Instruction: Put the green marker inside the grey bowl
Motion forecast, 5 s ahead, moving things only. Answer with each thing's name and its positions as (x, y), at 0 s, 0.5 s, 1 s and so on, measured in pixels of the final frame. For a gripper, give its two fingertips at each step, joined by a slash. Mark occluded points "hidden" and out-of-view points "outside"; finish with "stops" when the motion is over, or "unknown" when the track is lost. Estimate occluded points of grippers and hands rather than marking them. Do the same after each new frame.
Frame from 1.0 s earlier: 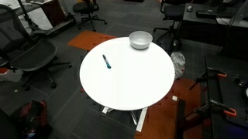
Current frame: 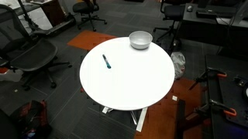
green marker: (107, 61) (107, 61) (107, 61) (107, 61) (107, 61) (107, 61) (107, 61) (107, 61) (107, 61) (109, 61) (118, 49)
gripper: (198, 3)/(200, 7) (168, 13)/(158, 18) (141, 29)/(128, 35) (123, 40)/(109, 44) (115, 45)/(101, 49) (112, 51)/(99, 55) (112, 55)/(99, 59) (113, 57)/(101, 61) (111, 60)/(104, 62) (109, 61)/(107, 62) (110, 52)/(108, 53)

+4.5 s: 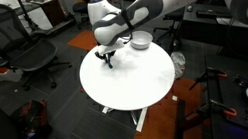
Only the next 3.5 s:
green marker: (108, 61) (117, 50) (126, 39) (133, 34) (138, 34) (143, 34) (139, 41) (139, 41)
gripper: (109, 61)/(107, 62) (110, 53)/(107, 54) (123, 39)/(120, 39) (141, 32)/(138, 33) (145, 33)/(143, 33) (145, 33)/(142, 34) (149, 32)/(139, 33) (150, 31)/(138, 32)

